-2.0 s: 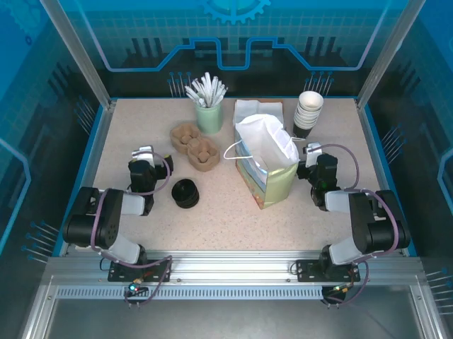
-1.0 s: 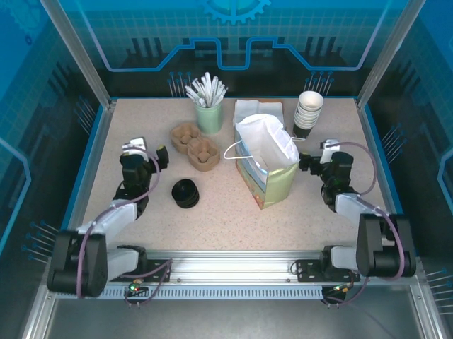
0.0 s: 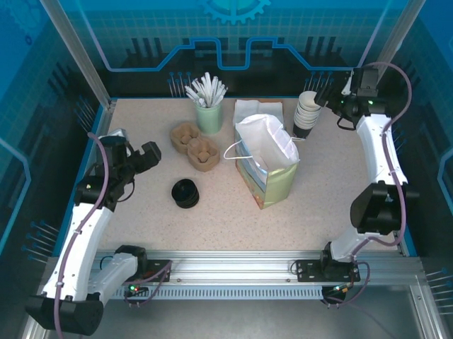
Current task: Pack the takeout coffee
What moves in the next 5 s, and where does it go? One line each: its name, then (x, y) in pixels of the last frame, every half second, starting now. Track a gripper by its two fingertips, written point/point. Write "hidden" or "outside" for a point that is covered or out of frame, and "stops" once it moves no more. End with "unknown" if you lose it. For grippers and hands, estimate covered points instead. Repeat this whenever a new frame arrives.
green paper cup: (309, 107) (309, 107) (309, 107) (309, 107) (309, 105) (315, 92) (326, 97) (328, 147) (305, 194) (270, 216) (239, 217)
robot's left gripper: (128, 160)/(153, 149) (135, 162)/(160, 151) (138, 162)/(162, 152) (140, 162)/(164, 152) (141, 162)/(166, 152) (141, 158)/(165, 148) (144, 155)/(168, 146) (152, 161)/(177, 155) (160, 171)/(184, 167) (159, 181)/(184, 176) (159, 183)/(184, 177)
robot's right gripper: (320, 98)/(340, 108) (316, 98)/(332, 105) (315, 99)/(326, 103) (318, 101)/(323, 103) (320, 102)/(322, 103) (326, 90)/(326, 90) (348, 76)/(348, 76) (350, 149)/(351, 150) (320, 190)/(320, 190) (283, 209)/(284, 209) (250, 211)/(250, 211)

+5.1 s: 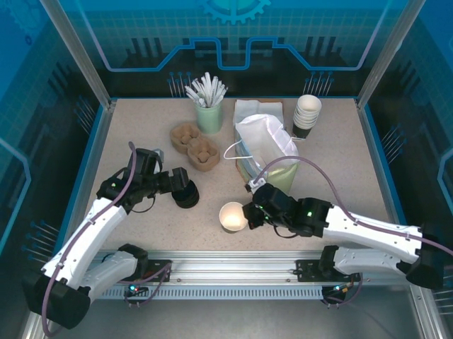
green paper cup: (233, 218) (228, 200) (232, 188) (230, 187) (226, 194) (223, 199) (222, 202) stops
robot's left gripper: (159, 183)/(184, 177) (160, 184)/(184, 178) (160, 186)/(184, 179) (160, 189)/(184, 183) (164, 193)/(184, 186) (167, 193)/(185, 187) (169, 193)/(184, 188) (170, 193)/(181, 189) (171, 192)/(179, 190) stops
robot's right gripper: (246, 208)/(246, 208) (239, 192)/(239, 191) (246, 179)/(246, 178) (241, 179)/(241, 179) (236, 187)/(236, 187) (235, 191)/(236, 191) (233, 194)/(237, 193) (231, 188)/(239, 186) (234, 184)/(243, 182) (239, 183)/(247, 181) (240, 182)/(248, 180)

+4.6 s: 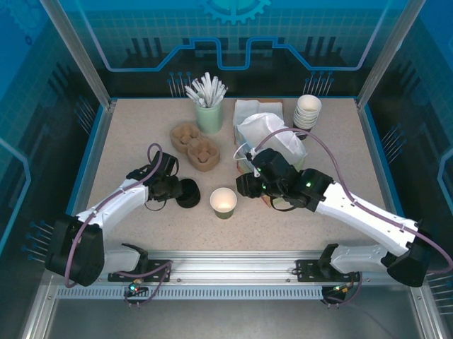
black plastic lid: (186, 190) (185, 189) (186, 186) (193, 185) (205, 188) (213, 190) (216, 189) (218, 188) (218, 189) (220, 189) (230, 190)
robot's left gripper: (172, 192)/(177, 191) (171, 191)/(175, 190) (170, 191)/(172, 190) (178, 186)/(181, 185) (192, 189)/(195, 189) (200, 188)/(203, 188) (203, 186)/(206, 186) (204, 186)/(207, 186) (205, 185)/(208, 185) (201, 180)/(212, 181) (209, 186)/(219, 197)
robot's right gripper: (239, 183)/(248, 180) (241, 182)/(249, 180) (238, 183)/(246, 181) (228, 187)/(236, 185) (219, 186)/(230, 185) (219, 187)/(230, 185) (221, 186)/(234, 185) (225, 185)/(237, 184) (226, 188)/(234, 187) (230, 187)/(231, 187) (240, 188)/(242, 188)

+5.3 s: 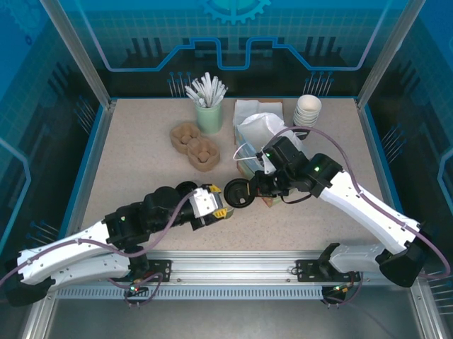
black plastic lid: (239, 193) (244, 198) (245, 200) (245, 199) (244, 197) (239, 194) (228, 191) (218, 188) (215, 190) (214, 193) (217, 194)
robot's left gripper: (221, 192)/(226, 208) (231, 196)/(233, 211) (233, 198)/(234, 209) (234, 202)/(234, 207) (233, 201)/(233, 203) (226, 197)/(226, 198) (214, 195)/(215, 196) (207, 193)/(208, 194) (204, 192)/(205, 192) (205, 196)/(206, 195) (209, 199)/(210, 198)
robot's right gripper: (251, 191)/(252, 191) (256, 195)/(257, 195) (256, 198)/(257, 199) (257, 199)/(258, 199) (254, 192)/(261, 194) (261, 184)/(269, 184) (257, 190)/(264, 189) (239, 209)/(245, 205) (234, 208)/(242, 206) (232, 205)/(242, 204) (232, 203)/(243, 202)

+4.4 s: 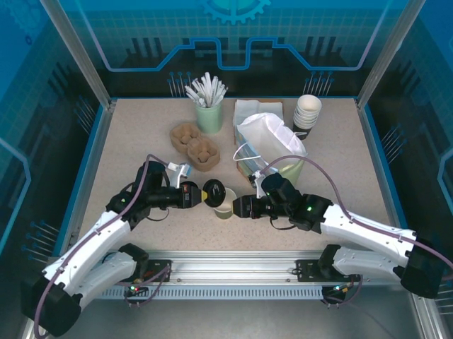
black plastic lid: (214, 193) (217, 194) (219, 195) (222, 196) stops
robot's left gripper: (205, 196)/(205, 196) (209, 198)/(210, 198) (210, 199)/(212, 198) (209, 199)/(212, 198) (210, 201)/(213, 200) (208, 202)/(215, 200) stops
robot's right gripper: (233, 206)/(242, 204) (232, 203)/(243, 203) (231, 202)/(243, 202) (230, 202)/(243, 202) (228, 202)/(243, 202) (227, 198)/(242, 199) stops

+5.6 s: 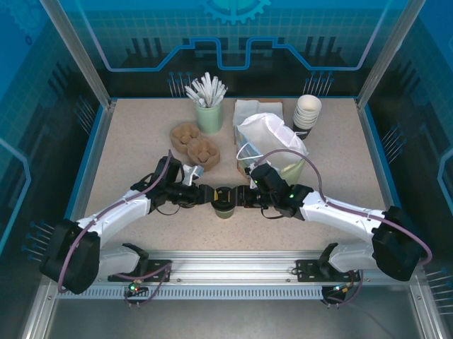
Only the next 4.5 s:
robot's left gripper: (210, 200)/(217, 198) (211, 201)/(219, 199) (212, 200)/(219, 199) (212, 201)/(218, 200) (212, 201)/(219, 200) (212, 201)/(218, 200) (208, 201)/(216, 200) (206, 202)/(215, 200) (204, 194)/(214, 192) (194, 181)/(206, 178)

